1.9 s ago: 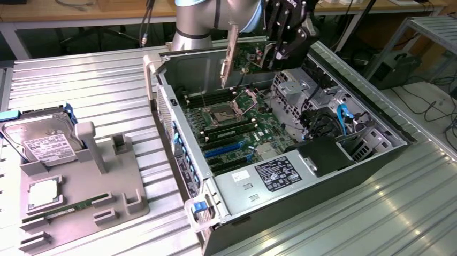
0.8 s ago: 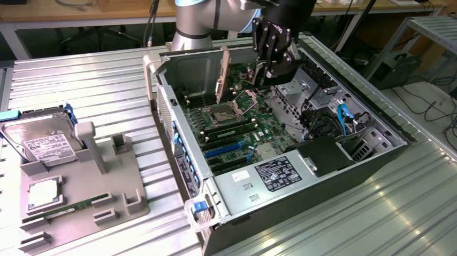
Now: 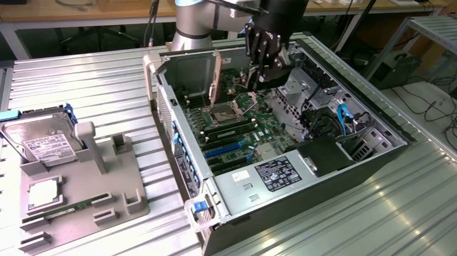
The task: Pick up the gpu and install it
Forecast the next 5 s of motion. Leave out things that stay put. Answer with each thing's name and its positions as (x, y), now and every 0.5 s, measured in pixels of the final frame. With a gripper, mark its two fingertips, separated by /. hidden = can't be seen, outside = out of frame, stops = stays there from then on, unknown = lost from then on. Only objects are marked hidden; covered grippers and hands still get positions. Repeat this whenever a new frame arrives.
graphics card with metal bracket: (246, 79) (245, 82) (243, 85) (242, 89) (241, 92) (240, 95) (239, 98) (238, 100) (236, 103) (235, 106) (234, 108)
gripper: (254, 82)/(258, 88) (252, 86)/(256, 92) (249, 89)/(253, 95) (249, 92)/(253, 98) (248, 94)/(253, 100) (247, 97)/(251, 103) (246, 99)/(249, 106) (247, 103)/(251, 109) (245, 105)/(249, 112) (243, 107)/(247, 113) (242, 110)/(246, 116)

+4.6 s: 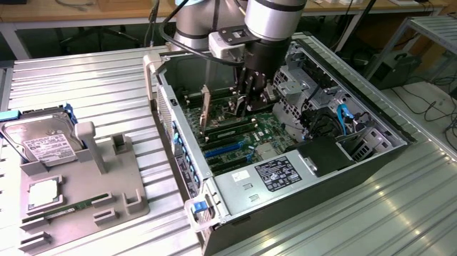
graphics card with metal bracket: (235, 107) (234, 108) (234, 109) (233, 110) (233, 111) (232, 113) (231, 115) (231, 117) (230, 119) (229, 122) (227, 124)
gripper: (243, 107)/(247, 114) (242, 110)/(245, 117) (241, 111)/(245, 118) (241, 111)/(245, 118) (240, 112)/(244, 118) (239, 114)/(242, 120) (238, 116)/(242, 122) (237, 118)/(241, 124) (235, 120)/(239, 126) (235, 122)/(239, 129) (234, 125)/(238, 132)

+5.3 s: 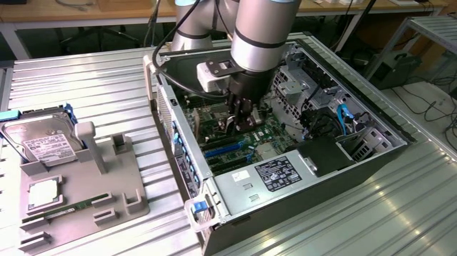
graphics card with metal bracket: (226, 125) (226, 128) (225, 130) (224, 132) (224, 134) (224, 135) (224, 135) stops
gripper: (233, 126)/(236, 133) (232, 129)/(235, 135) (230, 131)/(234, 138) (230, 134)/(233, 141) (229, 136)/(233, 142) (229, 137)/(233, 143) stops

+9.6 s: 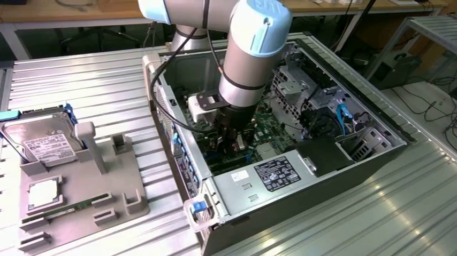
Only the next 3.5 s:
gripper: (221, 147)/(224, 153) (220, 143)/(225, 154) (221, 140)/(226, 151) (222, 135)/(228, 146) (224, 129)/(229, 140) (225, 126)/(230, 137) (226, 129)/(229, 135) (227, 132)/(227, 132)

